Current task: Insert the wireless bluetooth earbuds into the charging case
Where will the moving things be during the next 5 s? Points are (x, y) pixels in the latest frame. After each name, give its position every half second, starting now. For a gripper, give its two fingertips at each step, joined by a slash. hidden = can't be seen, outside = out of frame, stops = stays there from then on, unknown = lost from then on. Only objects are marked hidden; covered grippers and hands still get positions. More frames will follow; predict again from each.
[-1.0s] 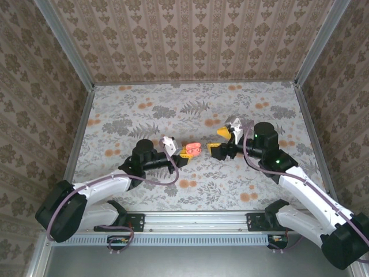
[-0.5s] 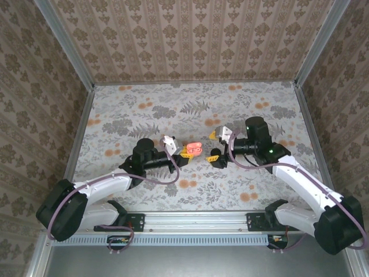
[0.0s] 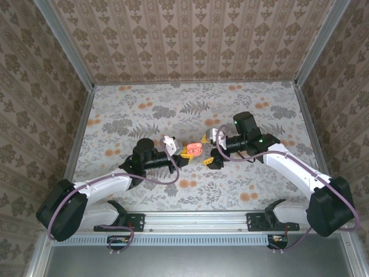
robot's left gripper: (192, 152)/(193, 156) (192, 153)/(193, 156) (193, 154)/(194, 157) (193, 154)/(194, 157) (193, 153)/(194, 156) (193, 152)/(194, 156) (193, 152)/(195, 158) (176, 135)/(188, 153) (146, 131)/(165, 138) (144, 131)/(163, 137) (143, 133)/(163, 139)
robot's right gripper: (202, 162)/(202, 143) (198, 162)/(196, 144) (200, 162)/(198, 147) (206, 161)/(206, 146) (201, 159)/(199, 147) (199, 158)/(197, 149) (198, 156)/(197, 151) (199, 155)/(198, 151) (194, 151)/(195, 149) (196, 155)/(197, 154) (197, 154)/(201, 152)

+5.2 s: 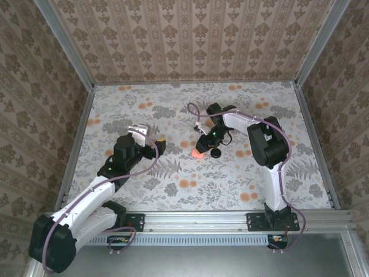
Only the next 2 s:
robot's left gripper: (143, 133)/(162, 139) (130, 130)/(152, 133) (100, 141)/(122, 136) (104, 139)/(124, 135) (105, 133)/(125, 130)
robot's right gripper: (198, 153)/(203, 151) (204, 136)/(215, 130) (239, 132)/(259, 129) (242, 131)/(262, 128) (244, 128)/(264, 126)

